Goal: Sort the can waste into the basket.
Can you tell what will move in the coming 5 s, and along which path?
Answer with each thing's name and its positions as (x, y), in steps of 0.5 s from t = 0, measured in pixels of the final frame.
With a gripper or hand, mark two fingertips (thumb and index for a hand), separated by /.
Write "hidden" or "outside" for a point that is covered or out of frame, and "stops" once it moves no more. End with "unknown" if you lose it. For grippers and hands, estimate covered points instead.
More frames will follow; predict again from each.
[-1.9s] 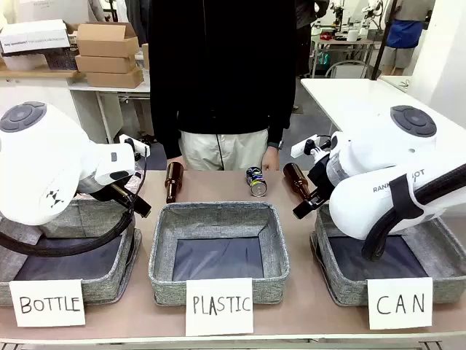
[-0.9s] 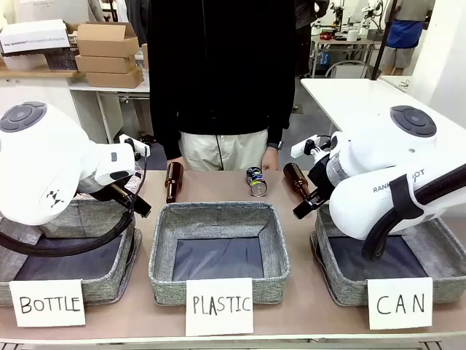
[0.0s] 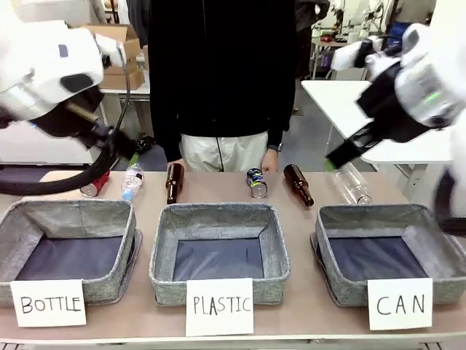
brown glass bottle: (173, 181) (173, 181) (173, 181) (173, 181) (208, 51) (196, 22) (91, 181) (74, 248) (76, 254) stops
hand on the left: (185, 173)/(177, 179) (183, 173)/(175, 179) (183, 176)/(171, 180) (184, 182)/(164, 183) (202, 46)/(209, 61) (205, 27)/(200, 32) (106, 176)/(76, 185) (91, 244)/(50, 252) (117, 192)/(91, 201) (184, 172)/(174, 180) (168, 174)/(158, 181)
robot's left gripper: (131, 158)/(94, 141) (122, 173)/(84, 157) (71, 107)/(61, 127) (28, 59)/(44, 108) (18, 59)/(36, 108) stops
robot's right gripper: (358, 140)/(324, 160) (385, 149)/(349, 167) (402, 141)/(394, 117) (421, 98)/(447, 37) (426, 113)/(449, 54) (427, 113)/(450, 54) (381, 133)/(366, 97) (300, 149)/(270, 139) (295, 159)/(265, 148) (291, 162)/(263, 151) (269, 179)/(241, 174)

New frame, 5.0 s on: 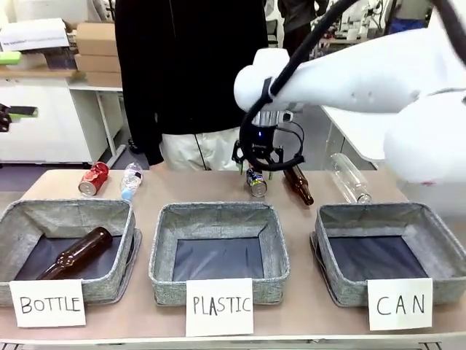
dark patterned can: (256, 182) (256, 182) (256, 182) (258, 182) (258, 182) (269, 158) (373, 192) (380, 215) (387, 238) (384, 250) (379, 259)
small plastic bottle with blue cap: (131, 181) (131, 181) (131, 181) (131, 181) (178, 133) (205, 5) (202, 9) (202, 121) (202, 233) (202, 255) (202, 255)
hand on the left: (168, 174)/(158, 181) (173, 173)/(164, 181) (167, 158)/(158, 165) (146, 169)/(115, 173) (184, 123)/(168, 141) (195, 0)/(209, 5) (189, 2)/(203, 14) (197, 91)/(193, 107) (204, 181)/(183, 199) (196, 191)/(176, 208) (184, 183)/(169, 195)
robot's right gripper: (269, 179)/(241, 174) (276, 191)/(250, 189) (271, 192)/(252, 190) (267, 191)/(254, 190) (266, 191)/(255, 190) (277, 168)/(264, 167) (378, 204)/(362, 203) (409, 250)/(396, 249) (404, 239)/(386, 236) (406, 230)/(379, 225) (391, 209)/(375, 198)

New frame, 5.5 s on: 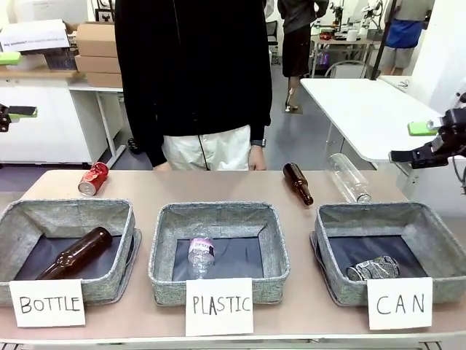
small plastic bottle with blue cap: (201, 254) (201, 254) (201, 254) (201, 254) (201, 254) (201, 254) (201, 254) (201, 254) (194, 254) (190, 251) (190, 251)
large clear plastic bottle: (349, 179) (349, 179) (349, 179) (351, 179) (308, 109) (245, 45) (224, 77) (221, 246) (222, 249) stops
hand on the left: (172, 174)/(163, 182) (180, 173)/(171, 181) (185, 173)/(176, 181) (184, 172)/(175, 180) (182, 173)/(173, 180) (181, 172)/(172, 180) (177, 171)/(168, 179) (174, 168)/(166, 176) (174, 170)/(166, 178) (176, 173)/(167, 180) (172, 172)/(163, 179)
hand on the right: (250, 169)/(256, 174) (255, 169)/(260, 175) (288, 162)/(300, 166) (333, 164)/(361, 163) (293, 110)/(321, 109) (234, 50)/(261, 37) (213, 85)/(246, 66) (222, 222)/(233, 241) (234, 162)/(251, 180) (255, 168)/(260, 172) (251, 168)/(257, 171)
robot's left gripper: (20, 59)/(37, 108) (20, 59)/(37, 108) (20, 59)/(37, 108) (40, 74)/(46, 117) (95, 127)/(69, 139) (92, 136)/(65, 147) (104, 182)/(78, 186) (110, 182)/(84, 185) (107, 184)/(92, 186) stops
robot's right gripper: (390, 159)/(407, 131) (391, 172)/(399, 148) stops

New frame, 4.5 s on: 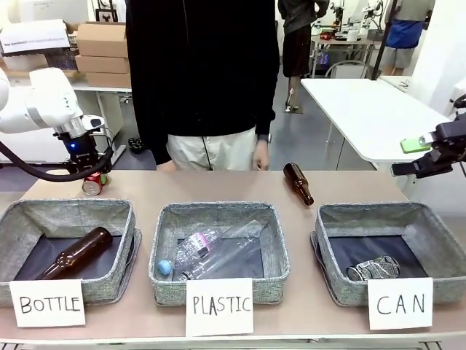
dark patterned can: (374, 269) (374, 269) (374, 269) (374, 269) (374, 269) (374, 269) (374, 269) (374, 269) (374, 269) (374, 269) (383, 275)
red soda can: (95, 179) (95, 179) (67, 141) (37, 181) (39, 184) (219, 217) (303, 229) (330, 208) (358, 193) (359, 203) (387, 249)
brown glass bottle: (298, 183) (298, 183) (298, 183) (298, 183) (298, 183) (240, 105) (214, 48) (214, 30) stops
hand on the right: (255, 168)/(260, 172) (251, 168)/(257, 171) (252, 169)/(257, 174) (253, 169)/(258, 172) (285, 167)/(307, 169) (232, 100)/(246, 96) (208, 46)/(219, 39) (207, 26)/(218, 19) stops
robot's left gripper: (104, 185)/(92, 186) (104, 184)/(92, 185) (80, 148)/(66, 151) (56, 186)/(44, 193) (63, 186)/(51, 193) (238, 220)/(227, 217) (325, 239)/(314, 232) (332, 233)/(321, 228) (371, 204)/(360, 201) (374, 212)/(355, 206) (377, 212)/(355, 205)
robot's right gripper: (392, 172)/(401, 147) (392, 172)/(401, 147) (392, 171)/(401, 147) (392, 171)/(401, 147) (392, 172)/(401, 147) outside outside outside stops

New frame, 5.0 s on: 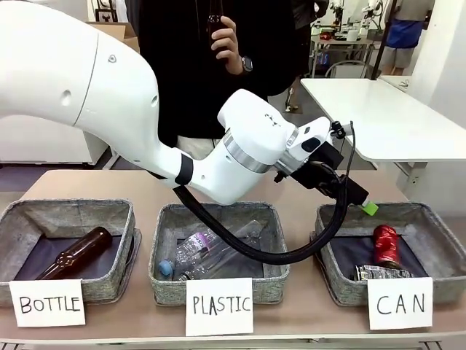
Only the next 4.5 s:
red soda can: (387, 249) (407, 252) (412, 253) stops
brown glass bottle: (217, 29) (217, 29) (217, 27) (208, 30) (183, 41) (139, 103) (82, 198) (48, 256) stops
hand on the left: outside outside outside (202, 111)/(195, 124) (191, 68)/(186, 85) (152, 93)/(142, 110) (95, 163)/(76, 177) (81, 200)/(59, 212) (131, 187)/(117, 196) (171, 176)/(162, 183)
hand on the right: (210, 25)/(221, 18) (210, 25)/(221, 18) (211, 23)/(222, 16) (218, 47)/(228, 46) (237, 111)/(241, 125) (247, 145)/(250, 160) (251, 158)/(256, 166) (254, 167)/(259, 170) stops
robot's left gripper: (377, 212)/(355, 205) (354, 190)/(332, 184) (191, 102)/(172, 121) (62, 68)/(66, 108) (57, 73)/(65, 113) stops
robot's right gripper: outside outside outside (380, 109)/(388, 68) (374, 102)/(382, 55) stops

